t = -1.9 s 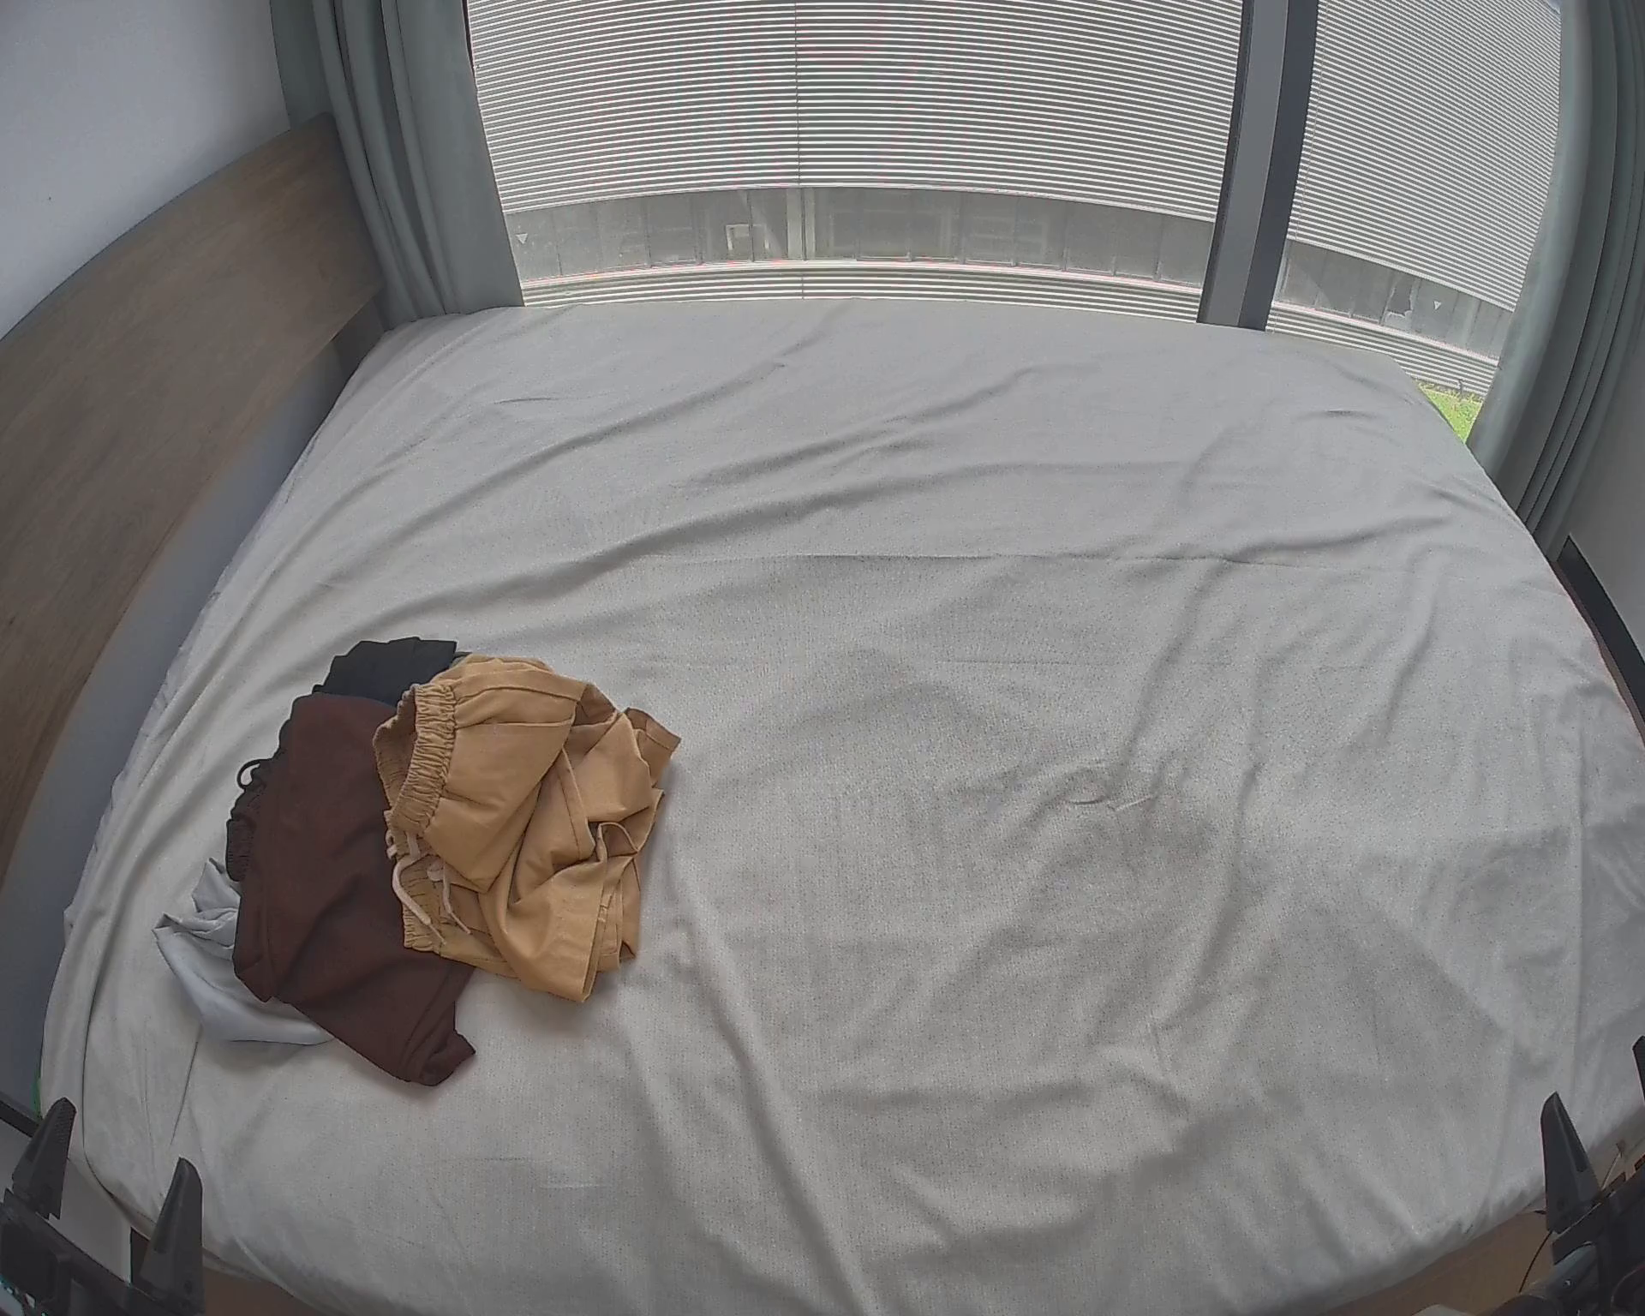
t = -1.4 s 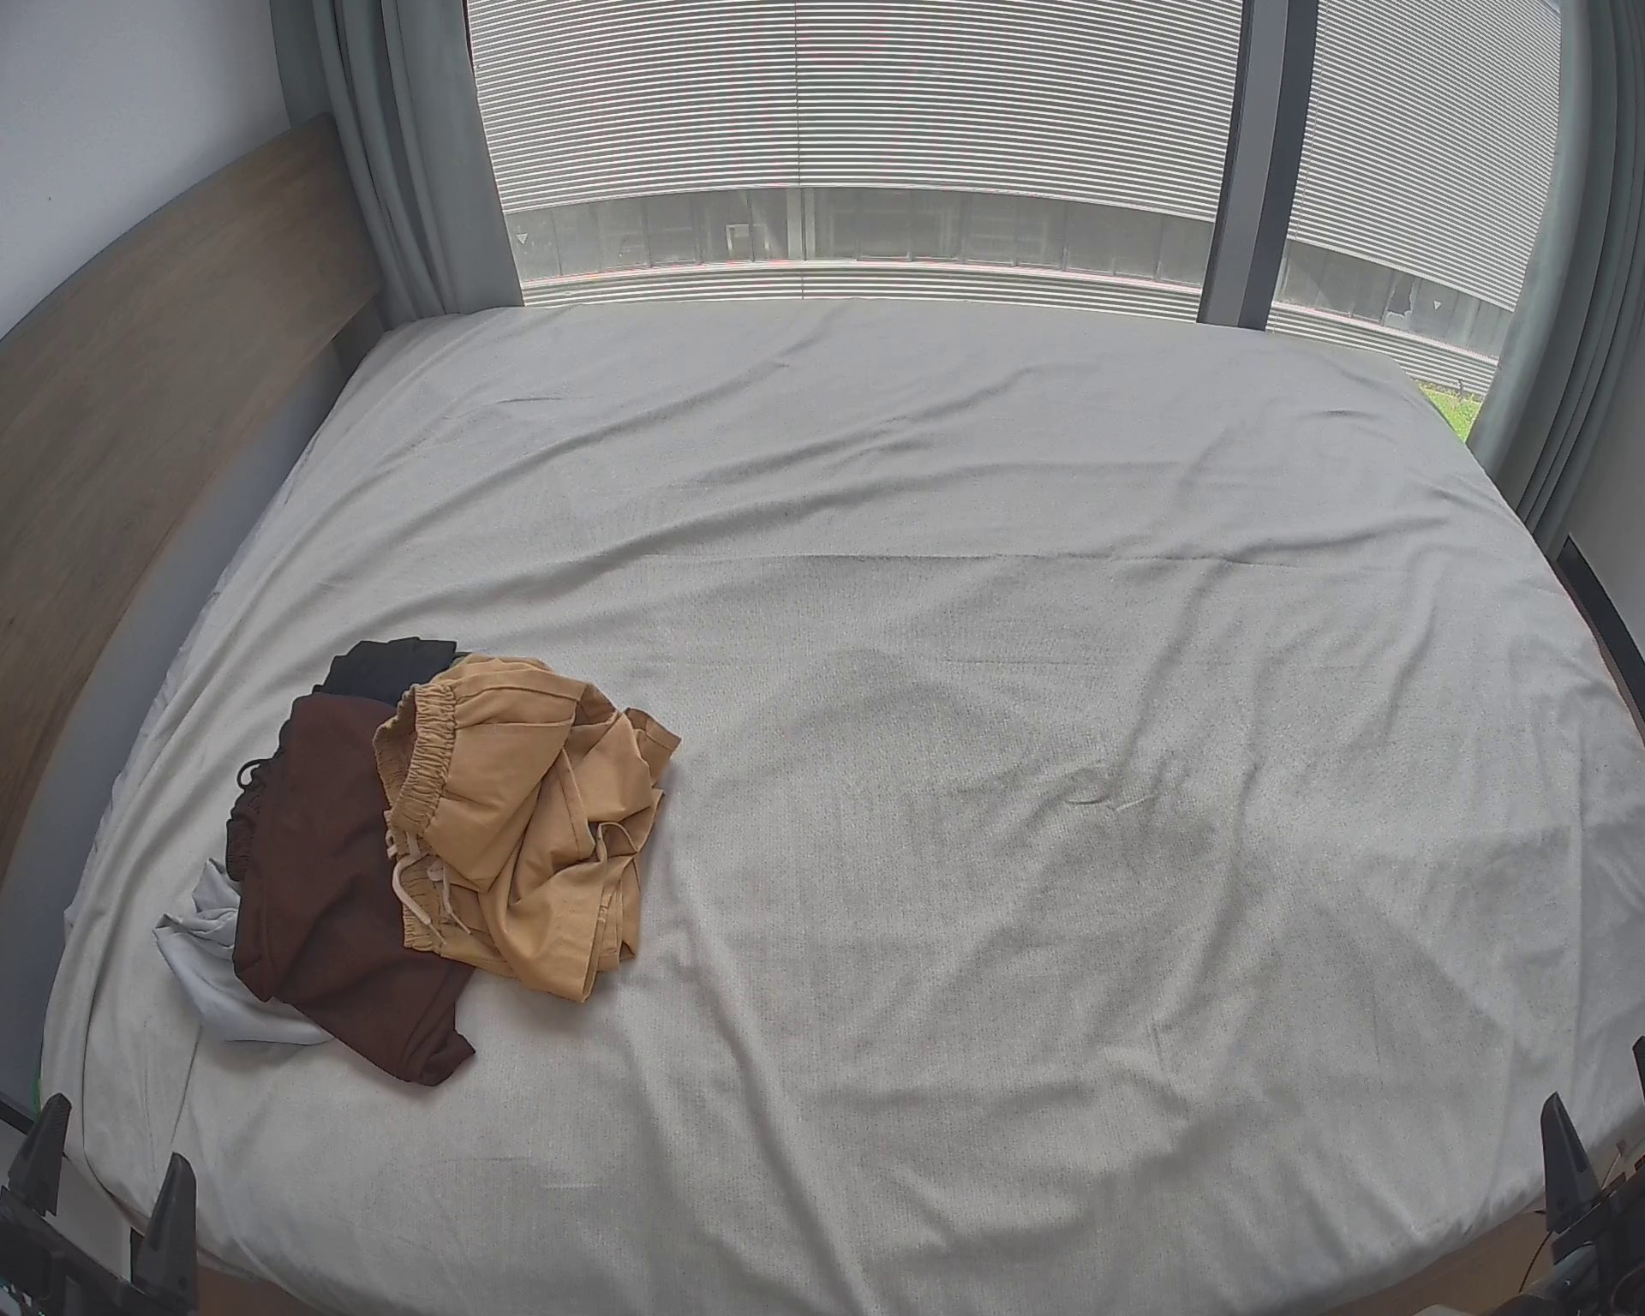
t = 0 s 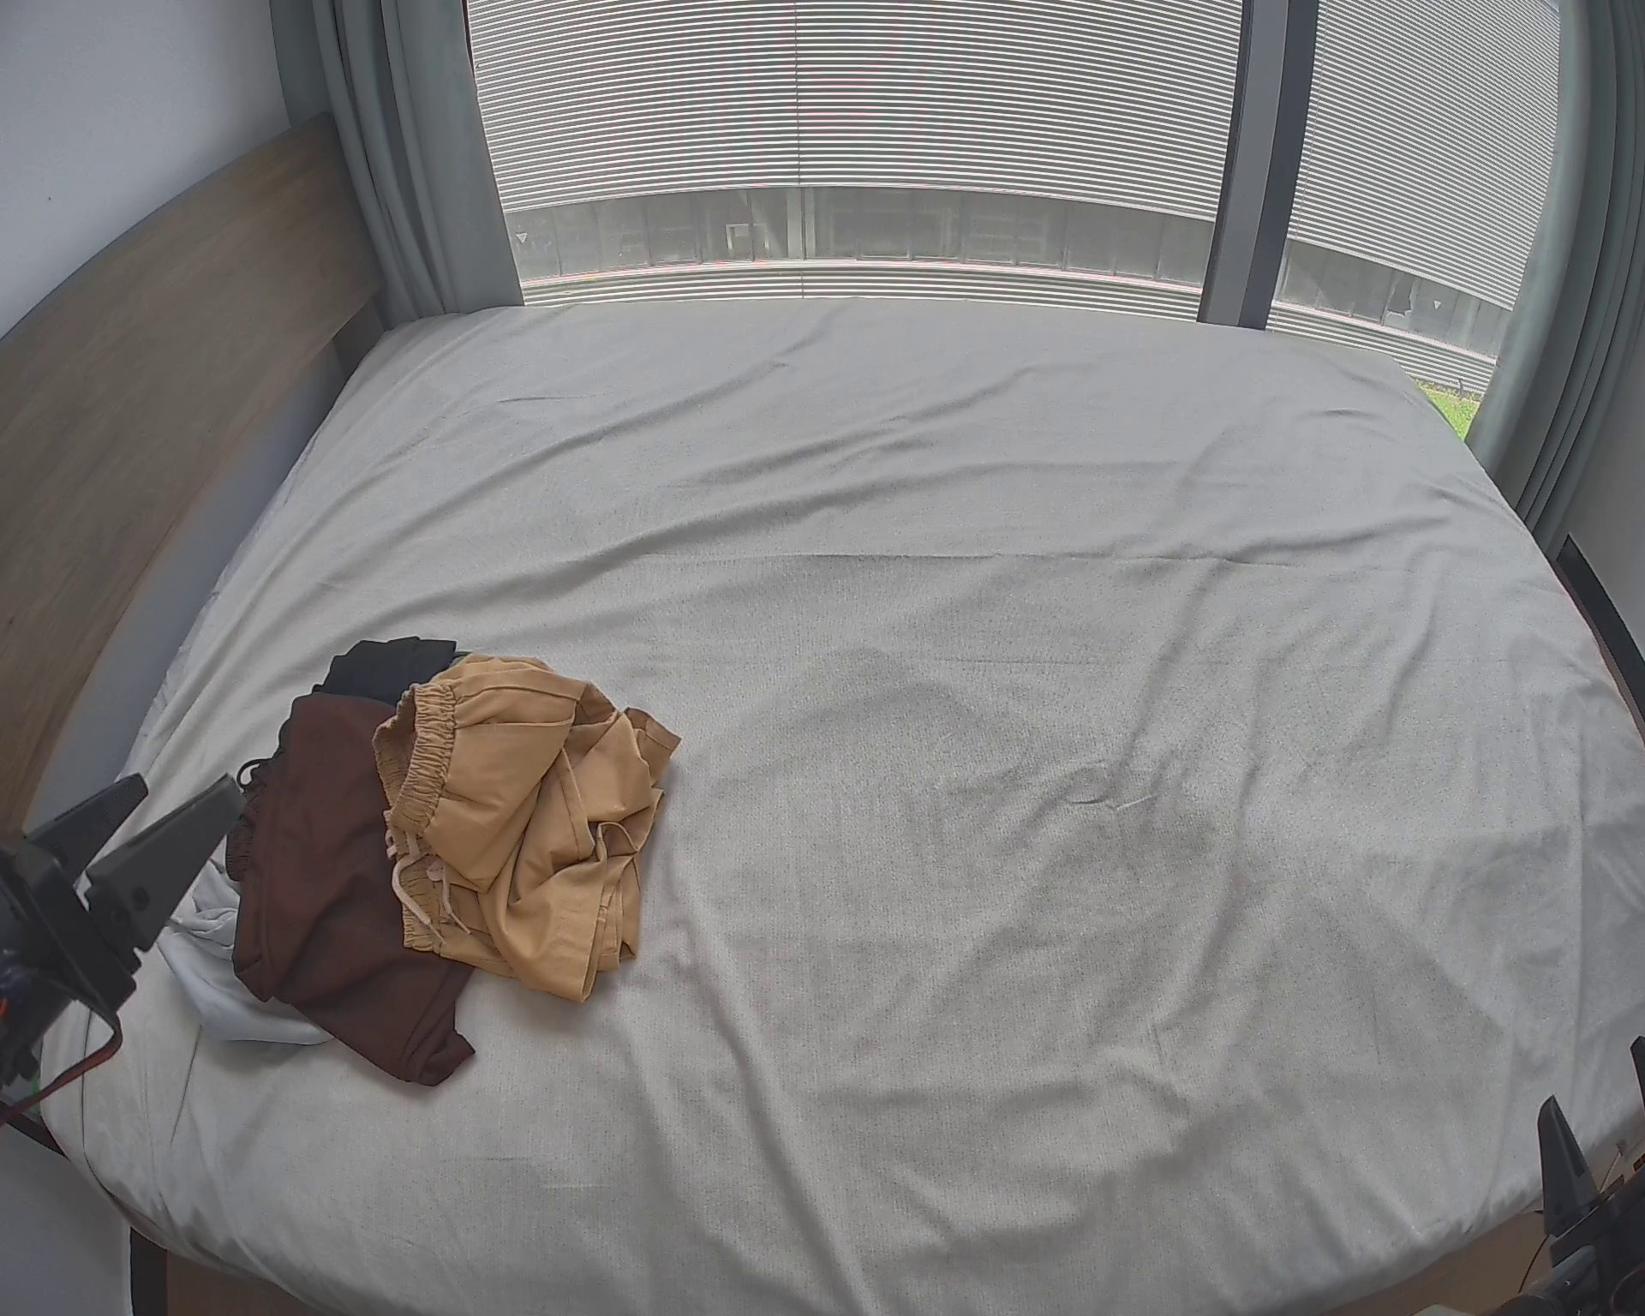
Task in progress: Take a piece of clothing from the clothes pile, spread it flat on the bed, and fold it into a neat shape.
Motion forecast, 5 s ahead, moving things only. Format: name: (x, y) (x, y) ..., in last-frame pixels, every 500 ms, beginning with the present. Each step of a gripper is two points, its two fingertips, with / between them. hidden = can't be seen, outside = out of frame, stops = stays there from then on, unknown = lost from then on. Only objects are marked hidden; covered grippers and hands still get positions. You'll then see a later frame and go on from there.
robot's left gripper: (138, 778)/(225, 785) (225, 751)/(327, 744) (284, 762)/(383, 743) (323, 743)/(419, 719) (360, 743)/(455, 718) (385, 739)/(478, 715) (419, 737)/(510, 713) (441, 721)/(529, 694) (469, 708)/(506, 696) (495, 686)/(500, 683) (516, 670)/(519, 666)

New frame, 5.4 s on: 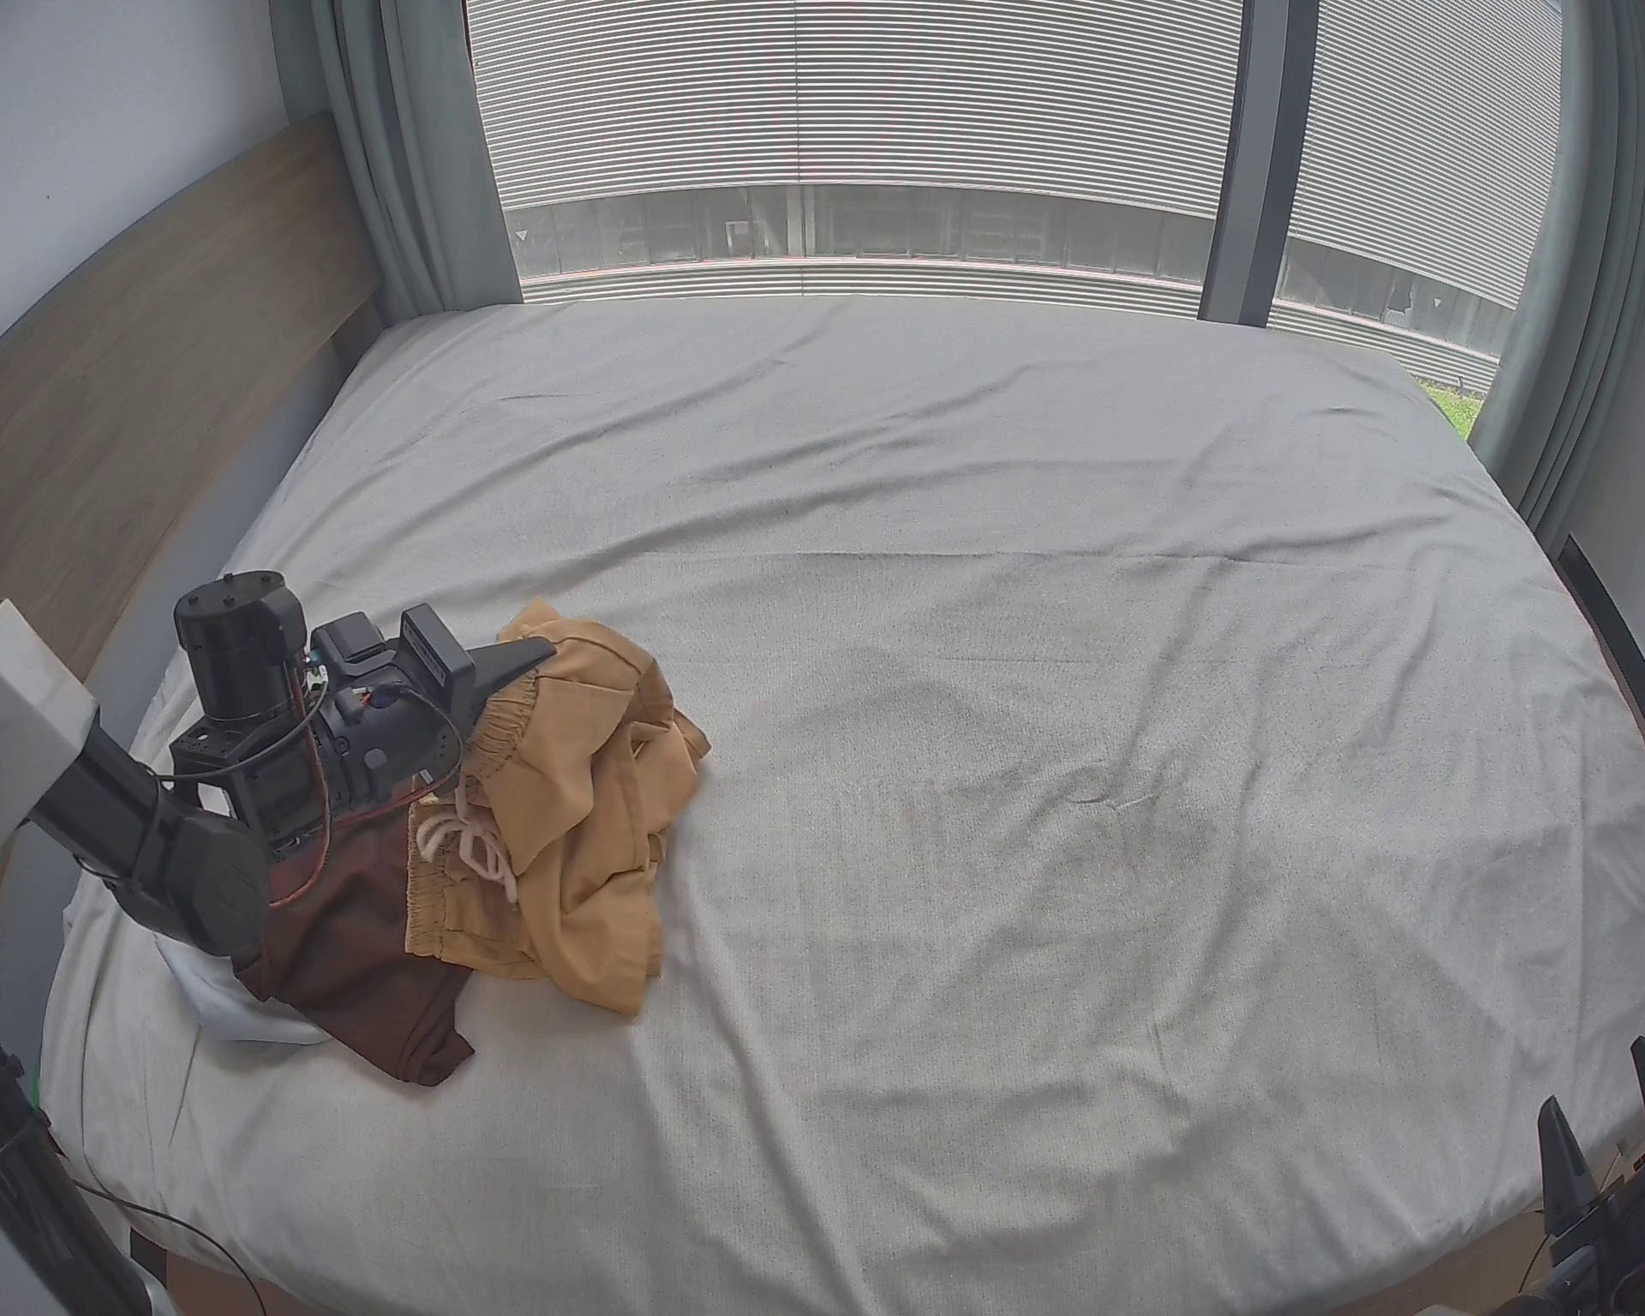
tan drawstring shorts: (558, 807) (599, 807) (640, 807) (685, 793) (767, 782) (891, 783) (1018, 777) (1105, 772) (1001, 809) (906, 829) (825, 847)
robot's left gripper: (546, 653)/(548, 647) (594, 647)/(596, 641) (649, 666)/(650, 659) (628, 530)/(623, 519) (691, 451)/(685, 438) (859, 382)/(852, 368) (1060, 384)/(1055, 369) (1173, 333)/(1167, 318) (961, 484)/(959, 474) (824, 541)/(822, 533) (672, 556)/(671, 548)

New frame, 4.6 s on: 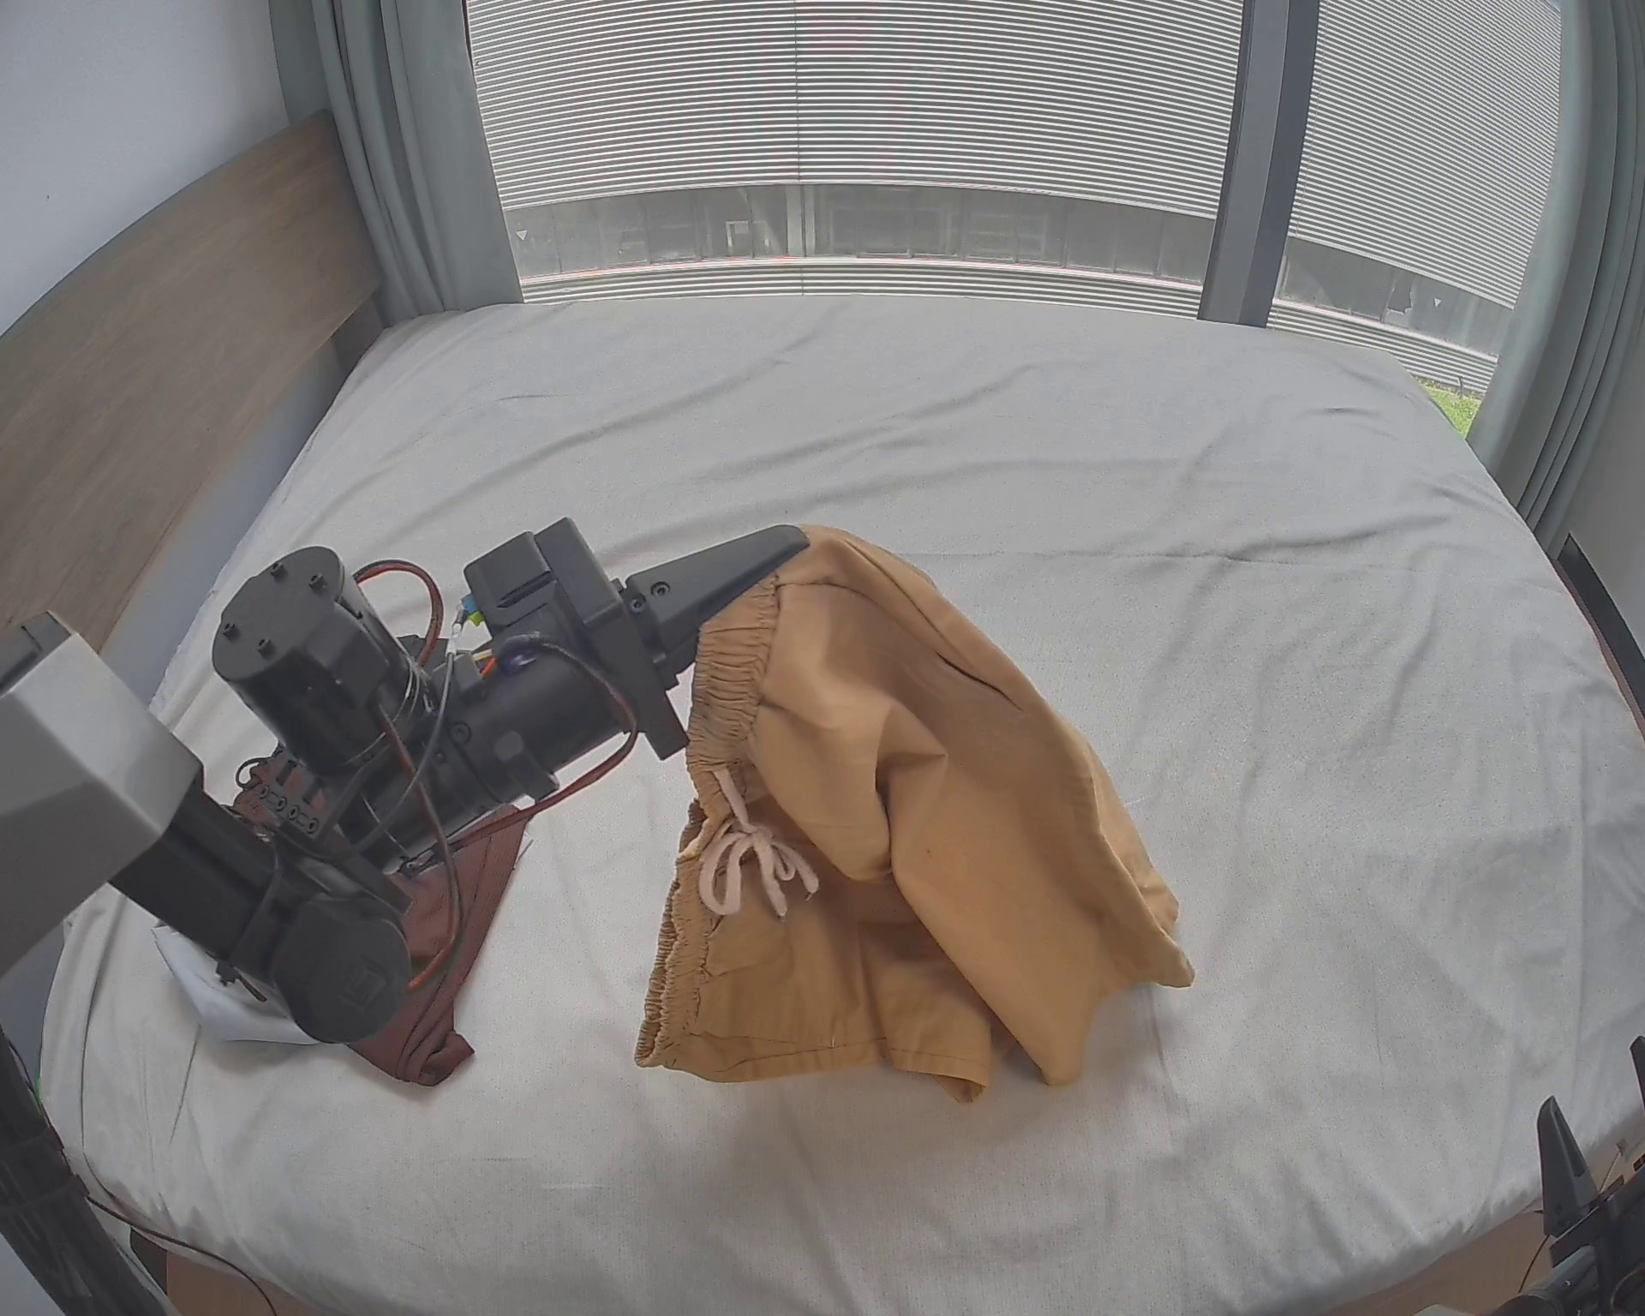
tan drawstring shorts: (887, 833) (810, 851) (805, 866) (803, 865) (800, 863) (794, 862) stops
robot's left gripper: (798, 545)/(796, 537) (650, 566)/(649, 559) (650, 607)/(649, 602) (649, 601)/(648, 595) (644, 591)/(643, 585) (634, 588)/(634, 583) (615, 586)/(615, 581) (614, 597)/(614, 592) (603, 594)/(603, 589) stops
robot's right gripper: (1555, 1093)/(1639, 1037) (1555, 1093)/(1639, 1037) (1555, 1093)/(1639, 1036) outside outside (1371, 649)/(1416, 659) (1251, 753)/(1318, 758) (1169, 847)/(1237, 850) (1116, 910)/(1185, 909) (1061, 968)/(1131, 967) (1023, 954)/(1091, 958)

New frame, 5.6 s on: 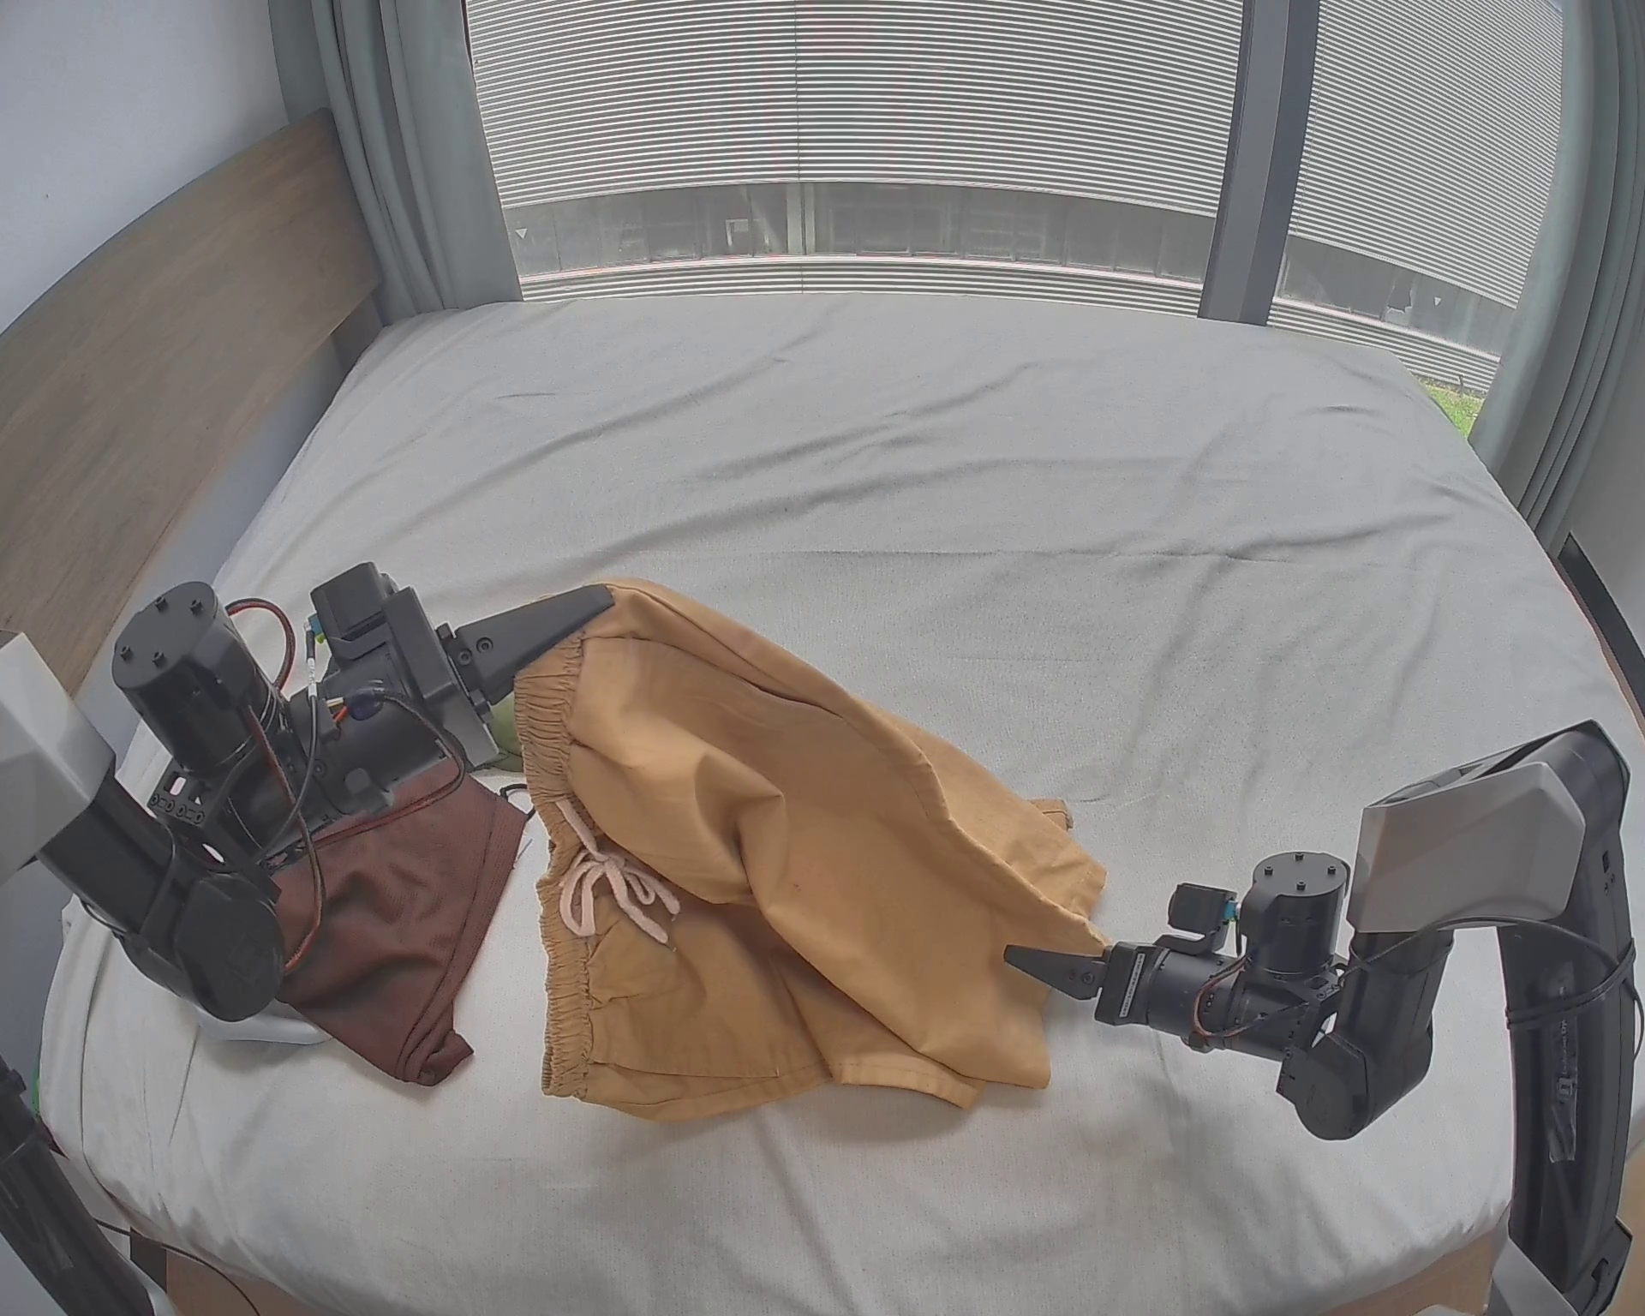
robot's left gripper: (601, 599)/(601, 595) (586, 605)/(586, 601) (585, 616)/(585, 611) (586, 615)/(586, 610) (556, 619)/(556, 614) (554, 635)/(555, 631) (558, 646)/(559, 642) (560, 638)/(560, 634) (560, 637)/(560, 633) (555, 617)/(555, 613) (554, 607)/(555, 604)
robot's right gripper: (1012, 945)/(1079, 948) (1010, 923)/(1073, 925) (988, 885)/(1049, 889) (963, 884)/(1022, 889) (1024, 876)/(1027, 877) (1054, 887)/(1057, 887) (1032, 888)/(1056, 889) (977, 900)/(1027, 895) (1001, 896)/(1010, 894) (1055, 856)/(1058, 855) (1127, 771)/(1129, 771)

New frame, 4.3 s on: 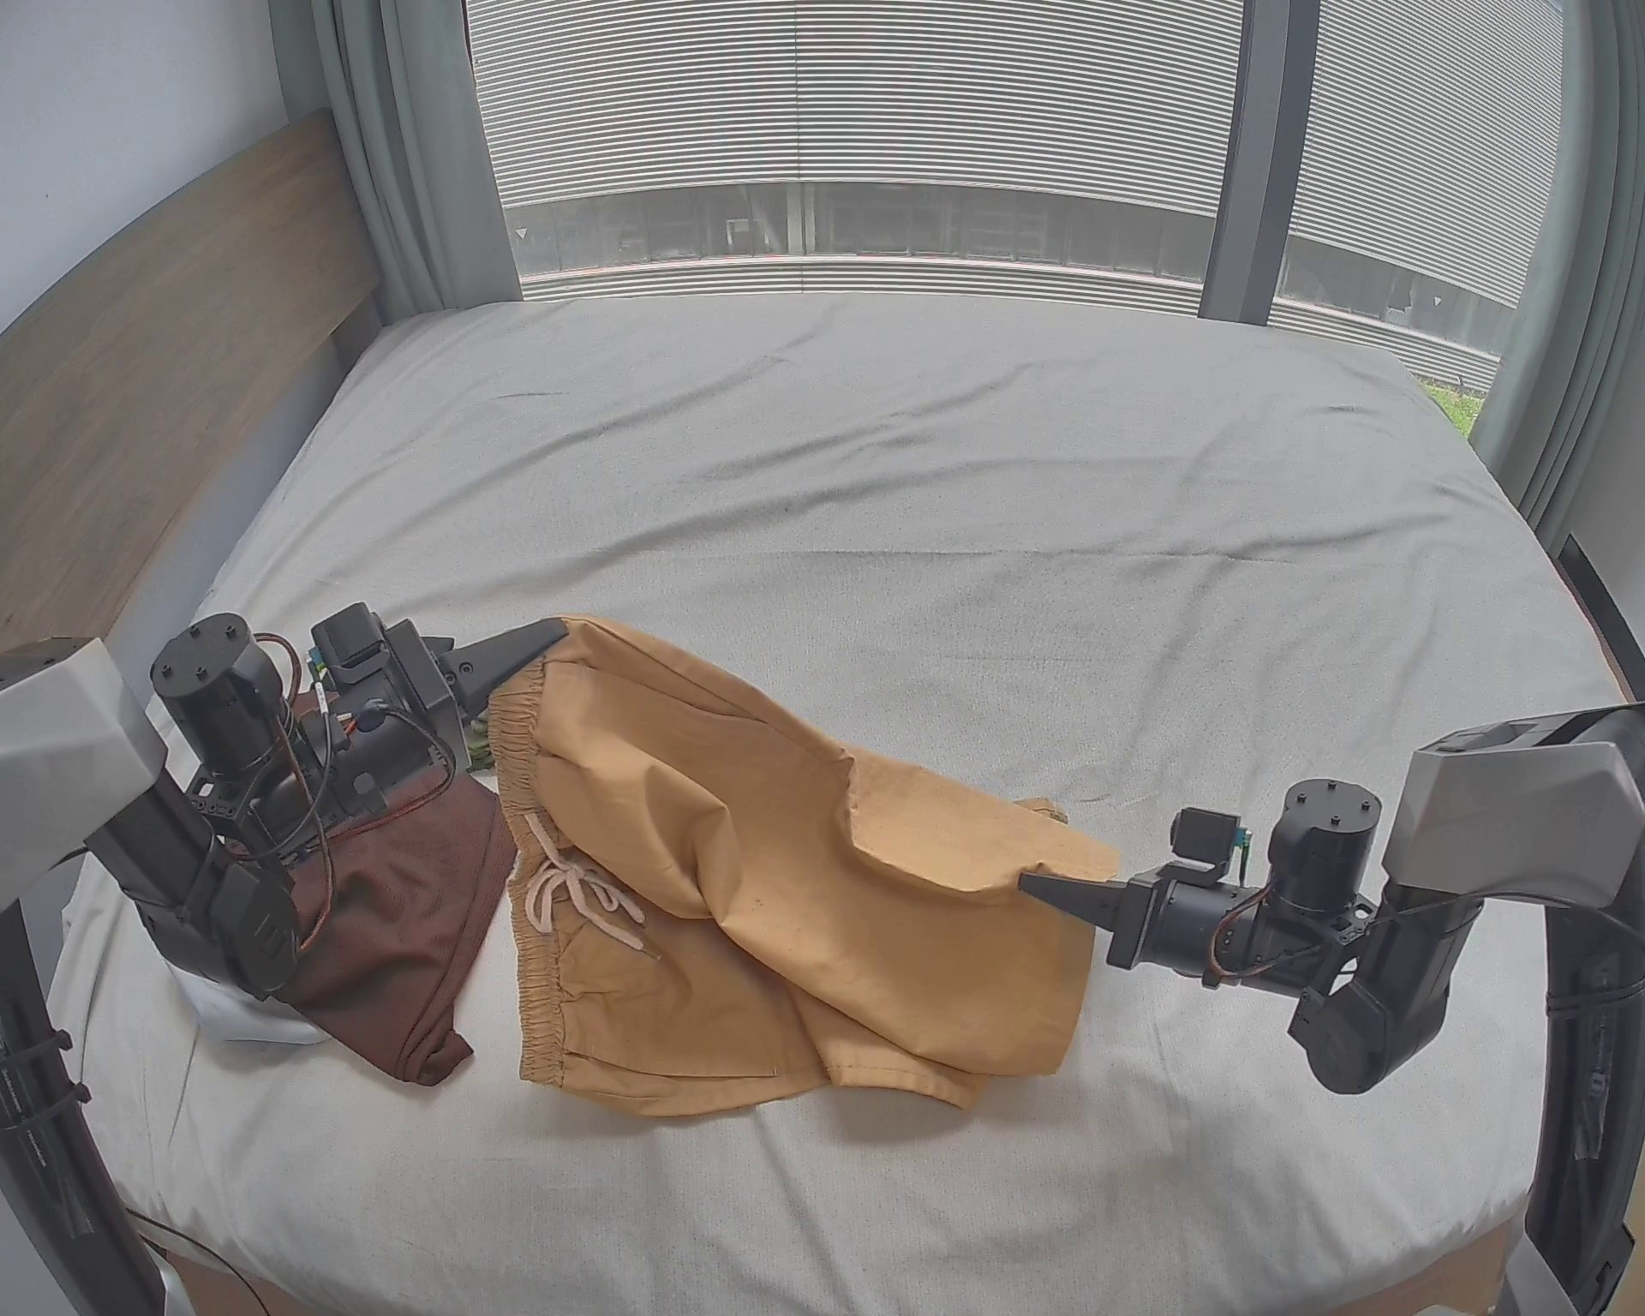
tan drawstring shorts: (769, 882) (789, 858) (804, 848) (819, 837) (834, 827) (848, 817) (869, 807) (861, 807) (861, 804) (856, 784) (844, 791)
robot's left gripper: (557, 632)/(558, 627) (555, 606)/(556, 602) (546, 608)/(547, 605) (547, 628)/(549, 626) (545, 656)/(547, 656) (527, 659)/(529, 658) (511, 647)/(514, 646) (496, 638)/(498, 637) (494, 638)/(496, 637) (498, 614)/(500, 613) (488, 585)/(490, 583)
robot's right gripper: (1024, 875)/(1027, 874) (1100, 807)/(1102, 806) (1143, 739)/(1145, 739) (1178, 674)/(1180, 674) (1207, 629)/(1209, 629) (1243, 594)/(1245, 595) (1277, 578)/(1278, 579) (1274, 586)/(1275, 586) (1274, 584)/(1275, 585) (1238, 544)/(1239, 544) (1197, 546)/(1199, 547)

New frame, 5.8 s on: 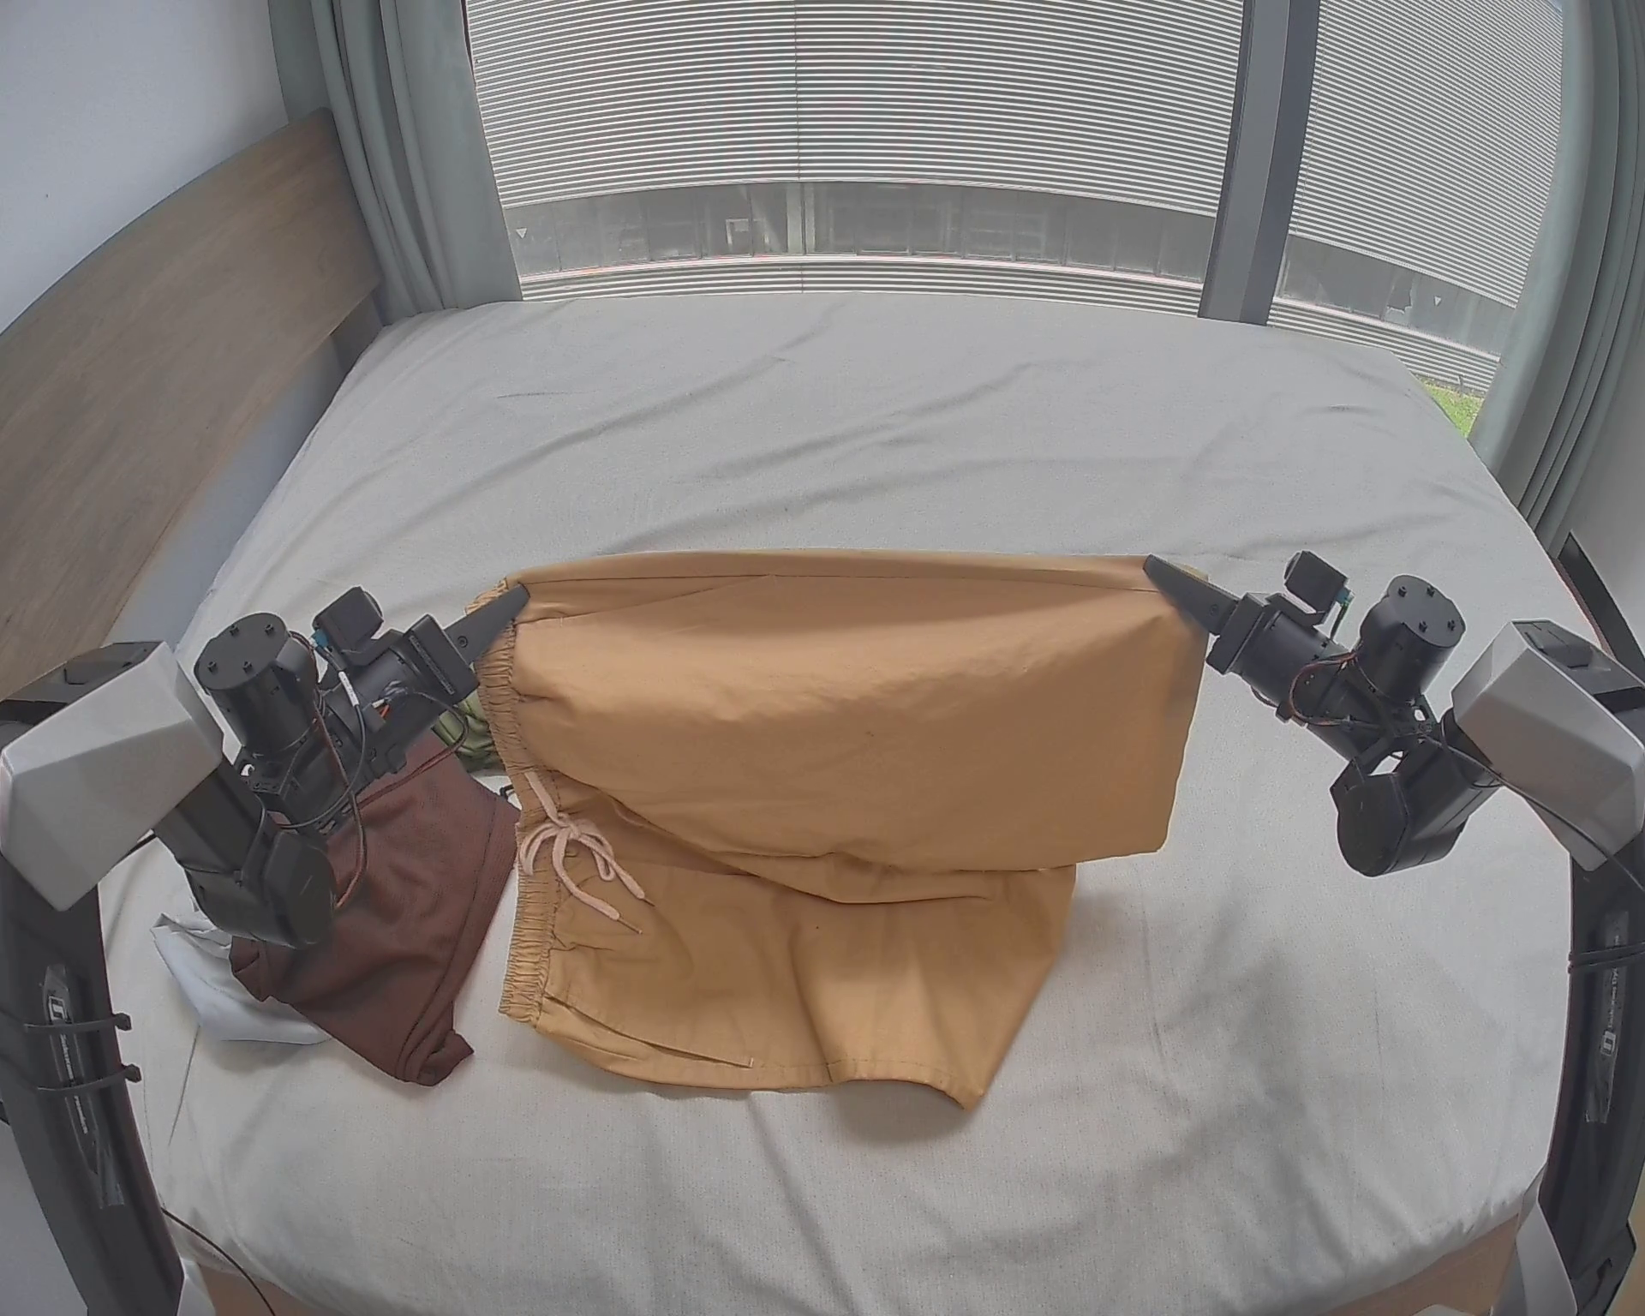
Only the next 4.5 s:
tan drawstring shorts: (825, 802) (825, 800) (825, 798) (816, 810) (801, 832) (792, 846) stops
robot's left gripper: (509, 593)/(512, 591) (513, 587)/(516, 585) (522, 589)/(525, 587) (525, 598)/(528, 596) (510, 610)/(549, 570) (498, 624)/(540, 580) (501, 696)/(552, 662) (530, 733)/(588, 717) (538, 751)/(599, 737) (539, 755)/(600, 743)
robot's right gripper: (1159, 559)/(1161, 559) (1142, 540)/(1144, 540) (1134, 525)/(1136, 526) (1117, 532)/(1119, 533) (1114, 500)/(1152, 511) (1139, 552)/(1184, 565) (1144, 678)/(1199, 677) (1104, 789)/(1161, 779) (1057, 861)/(1115, 848) (1030, 902)/(1082, 888)

